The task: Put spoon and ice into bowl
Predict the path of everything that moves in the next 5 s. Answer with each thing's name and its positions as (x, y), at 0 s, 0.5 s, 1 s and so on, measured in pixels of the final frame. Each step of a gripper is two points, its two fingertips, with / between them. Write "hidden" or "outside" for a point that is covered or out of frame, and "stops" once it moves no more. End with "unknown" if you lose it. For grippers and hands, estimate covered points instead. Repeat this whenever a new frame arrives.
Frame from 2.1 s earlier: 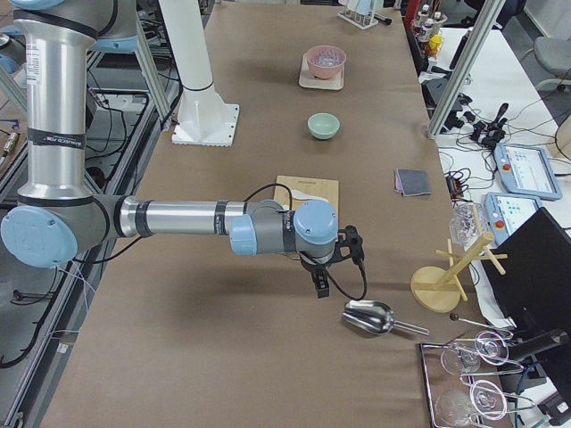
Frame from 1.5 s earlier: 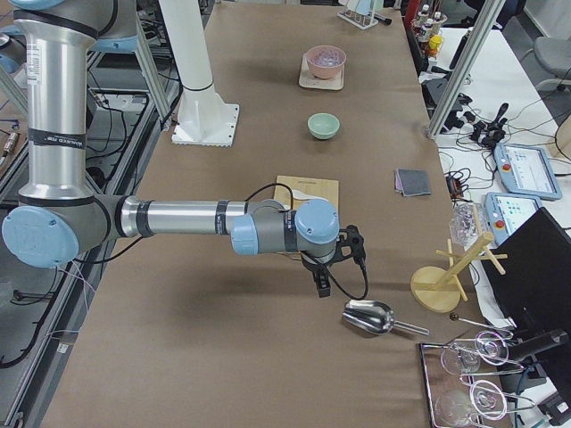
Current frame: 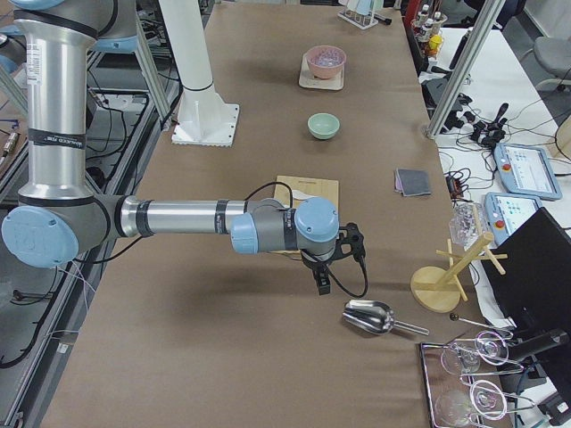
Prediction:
white spoon: (308, 196) (308, 196) (308, 196) (308, 196) (308, 196) (308, 196) (308, 196) (308, 194) (309, 191) (314, 179) (323, 154)
robot's left gripper: outside outside outside outside/(325, 4) (334, 12)/(332, 18) (337, 17)/(335, 23) (338, 17)/(336, 23) (337, 16)/(336, 23) (338, 17)/(336, 23) (338, 18)/(337, 26) (335, 27)/(338, 34)
robot's right gripper: (314, 254)/(322, 285) (315, 249)/(324, 279) (316, 238)/(326, 267) (324, 210)/(329, 237) (328, 189)/(328, 211) (323, 183)/(322, 200) (319, 189)/(318, 202) (317, 196)/(316, 205) (316, 196)/(316, 199) (323, 180)/(323, 183) (332, 152)/(331, 156)

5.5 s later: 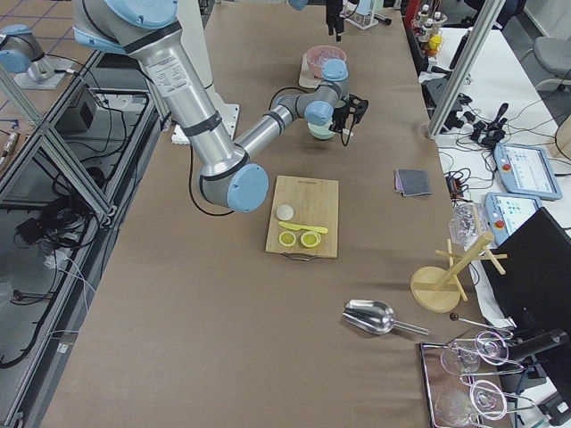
robot's left gripper: (330, 36)/(336, 42) (324, 39)/(333, 44) (321, 43)/(331, 49) (317, 48)/(326, 53) (316, 53)/(324, 59) (318, 57)/(325, 62) (318, 59)/(325, 65) (320, 61)/(324, 65) (322, 63)/(322, 63) (321, 60)/(325, 64) (319, 58)/(327, 64)
robot's right gripper: (342, 129)/(340, 132) (349, 121)/(347, 124) (348, 121)/(346, 124) (352, 118)/(346, 127) (353, 120)/(343, 138) (349, 134)/(340, 154) (346, 144)/(336, 165) (346, 145)/(337, 166) (346, 146)/(337, 167) (345, 155)/(336, 177) (342, 167)/(334, 189)

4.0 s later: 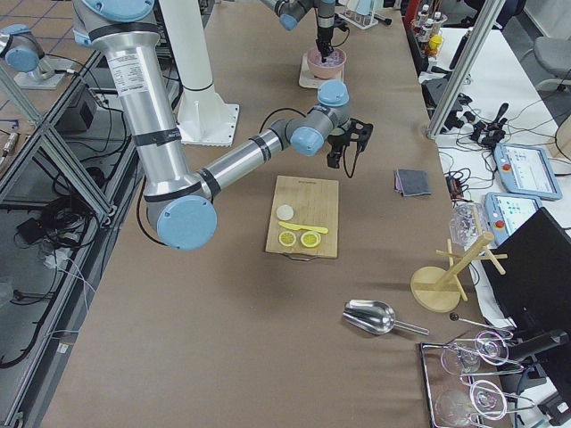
clear ice cube: (327, 61) (327, 61) (327, 61) (327, 61) (327, 61) (330, 67) (333, 72) (331, 93) (327, 109) (324, 120) (321, 130)
robot's left gripper: (322, 63)/(322, 63) (321, 60)/(325, 64) (319, 58)/(327, 64) (320, 59)/(327, 65) (321, 60)/(326, 64) (325, 59)/(327, 62) (330, 71)/(332, 74) (329, 93)/(331, 96) (325, 108)/(326, 112) (329, 92)/(330, 100) (341, 55)/(338, 64)
robot's right gripper: (346, 146)/(337, 167) (345, 155)/(336, 177) (342, 167)/(334, 189) (341, 169)/(333, 191) (341, 169)/(333, 192) (341, 170)/(333, 193) (339, 181)/(331, 205) (330, 202)/(323, 228) (325, 209)/(318, 235) (324, 209)/(318, 236) (324, 225)/(322, 254)

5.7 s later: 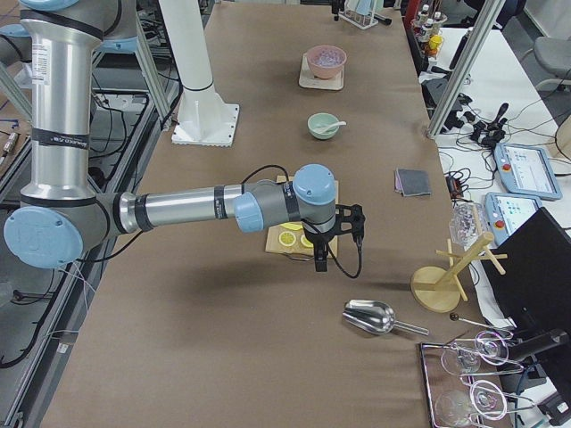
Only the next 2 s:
robot's left gripper: (340, 12)/(335, 21) (326, 2)/(321, 10) (315, 4)/(311, 10) outside/(310, 6) outside/(309, 6)
robot's right gripper: (322, 236)/(323, 266) (320, 254)/(323, 285) (322, 258)/(326, 289) stops

